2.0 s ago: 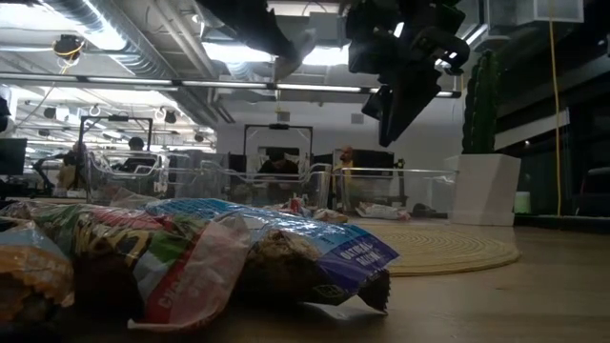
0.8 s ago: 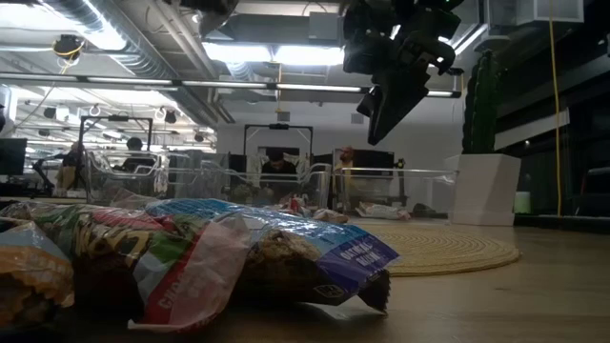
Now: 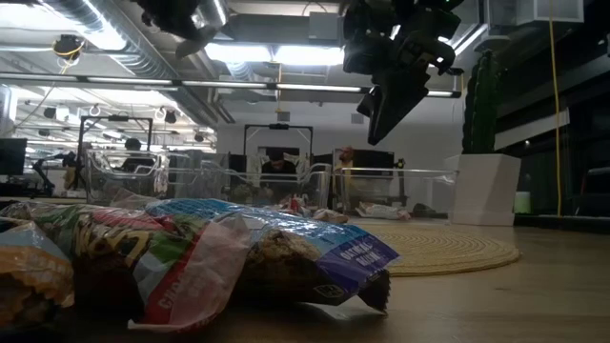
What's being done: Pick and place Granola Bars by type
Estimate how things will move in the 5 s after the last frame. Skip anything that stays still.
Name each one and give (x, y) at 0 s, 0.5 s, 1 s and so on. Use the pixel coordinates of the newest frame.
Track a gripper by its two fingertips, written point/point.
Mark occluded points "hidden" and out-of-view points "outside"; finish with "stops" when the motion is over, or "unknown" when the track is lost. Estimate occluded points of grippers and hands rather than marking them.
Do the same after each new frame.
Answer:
pale wrapped granola bar: (195, 41) (190, 74) (185, 107) (180, 140) (178, 145) (164, 176) (155, 196) (154, 199) stops
robot's left gripper: (200, 43)/(201, 43) (200, 74)/(201, 74) (187, 115)/(188, 116) (183, 141)/(185, 141) (181, 147)/(183, 147) (175, 185)/(176, 184) (170, 194)/(172, 193) (168, 191)/(176, 190) (173, 135)/(182, 130) (186, 65)/(192, 54) (193, 23)/(197, 7)
robot's right gripper: (377, 138)/(371, 144) (377, 138)/(372, 144) (378, 139)/(372, 144) (378, 139)/(372, 144) (376, 138)/(371, 144) (372, 137)/(367, 142) (372, 137)/(367, 142) (372, 137)/(367, 142) (391, 143)/(383, 148) (365, 117)/(356, 119) (360, 125)/(333, 123)

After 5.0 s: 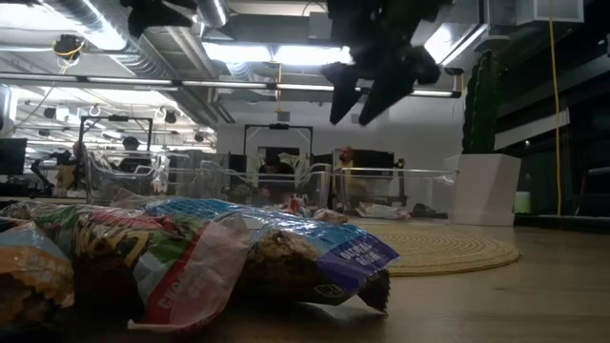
pale wrapped granola bar: (328, 216) (328, 216) (328, 216) (327, 201) (325, 186) (277, 84) (272, 66) (274, 68) (274, 70) (271, 68) (267, 65)
robot's left gripper: (193, 23)/(197, 7) (194, 19)/(197, 3) (193, 20)/(198, 5) (194, 23)/(199, 8) (196, 26)/(201, 11) (197, 27)/(203, 13) (200, 27)/(204, 11) (218, 34)/(219, 18) (237, 45)/(238, 26) (251, 54)/(252, 35) (254, 61)/(255, 43)
robot's right gripper: (360, 125)/(333, 123) (356, 203)/(323, 197) (348, 231)/(318, 222) (339, 230)/(325, 226) (344, 210)/(341, 209) (298, 95)/(298, 95) (310, 91)/(309, 91) (307, 91)/(307, 91) (304, 92)/(304, 92) (299, 89)/(299, 89) (296, 86)/(296, 87)

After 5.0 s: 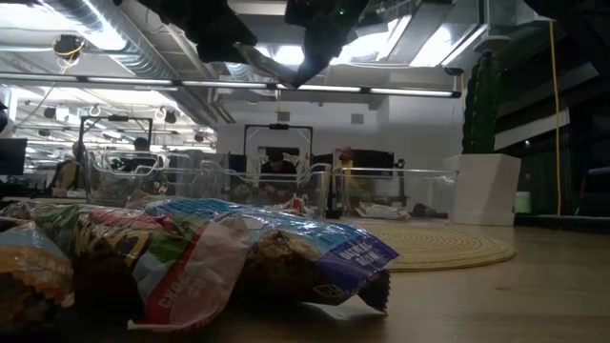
pale wrapped granola bar: (267, 65) (268, 53) (270, 42) (272, 42) (272, 39) (239, 13) (213, 14) (179, 18) (177, 72) (173, 115) (163, 149)
robot's left gripper: (254, 61)/(255, 43) (256, 69)/(259, 50) (266, 49)/(267, 36) (266, 41)/(267, 39) (265, 35)/(265, 33) outside (207, 0)/outside (177, 21)/(178, 21) (185, 83)/(186, 82) (181, 121)/(183, 121) (170, 153)/(171, 153)
robot's right gripper: (296, 86)/(296, 87) (290, 64)/(290, 64) (290, 58)/(290, 58) (294, 60)/(294, 60) (308, 49)/(308, 52) (324, 43)/(325, 47) (320, 76)/(320, 79) (322, 46)/(323, 46) (325, 45)/(327, 45) (330, 54)/(332, 54) (330, 53)/(331, 54)

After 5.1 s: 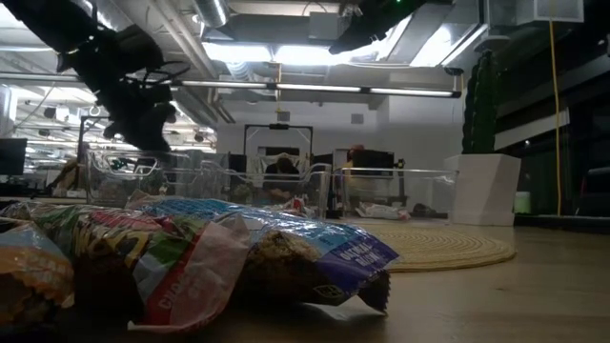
pale wrapped granola bar: (160, 154) (151, 181) (151, 194) stops
robot's left gripper: (166, 160)/(167, 160) (163, 177)/(166, 176) (165, 180)/(175, 176) (173, 139)/(185, 131) (187, 99)/(197, 86) (199, 76)/(204, 55) outside outside outside outside outside
robot's right gripper: (330, 53)/(331, 53) (332, 56)/(333, 56) (331, 55)/(332, 56) (336, 60)/(336, 61) (339, 43)/(335, 46) (339, 28)/(333, 31) (339, 19)/(330, 23) (347, 49)/(324, 53) (342, 117)/(311, 112) (332, 183)/(298, 175) (323, 219)/(289, 208)

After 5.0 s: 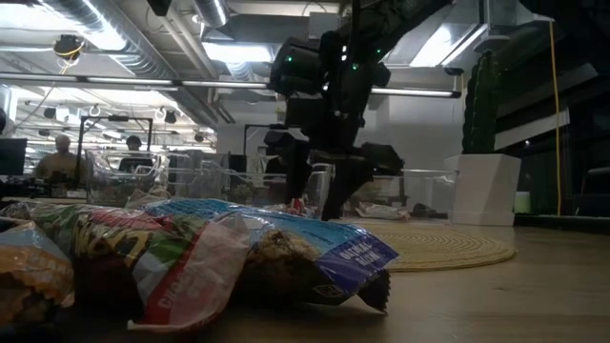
blue and red granola bar: (301, 210) (305, 210) (292, 179) (273, 113) (313, 104) (360, 58) (385, 59) (396, 90) (395, 125) (392, 147) (391, 162)
robot's right gripper: (323, 219)/(289, 208) (318, 227)/(298, 221) (307, 184)/(304, 183) (289, 124)/(289, 124) (331, 109)/(331, 109) (379, 56)/(379, 57) (402, 60)/(402, 61) (413, 90)/(414, 91) (409, 125)/(409, 125) (405, 147)/(406, 147) (406, 162)/(407, 162)

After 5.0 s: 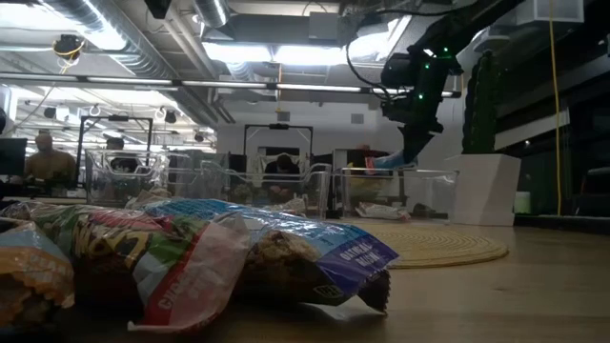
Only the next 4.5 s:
blue and red granola bar: (391, 162) (392, 174) (391, 188) (389, 196) (388, 198) stops
robot's left gripper: outside outside outside outside outside outside (209, 11)/outside (169, 83)/(151, 30) (185, 116)/(172, 73) (189, 169)/(182, 138)
robot's right gripper: (406, 162)/(407, 162) (408, 171)/(409, 171) (403, 184)/(404, 184) (405, 196)/(406, 196) (405, 196)/(409, 195) (393, 154)/(396, 154) (385, 81)/(385, 81) (388, 53)/(386, 54) (386, 50)/(383, 51) (392, 50)/(389, 50)

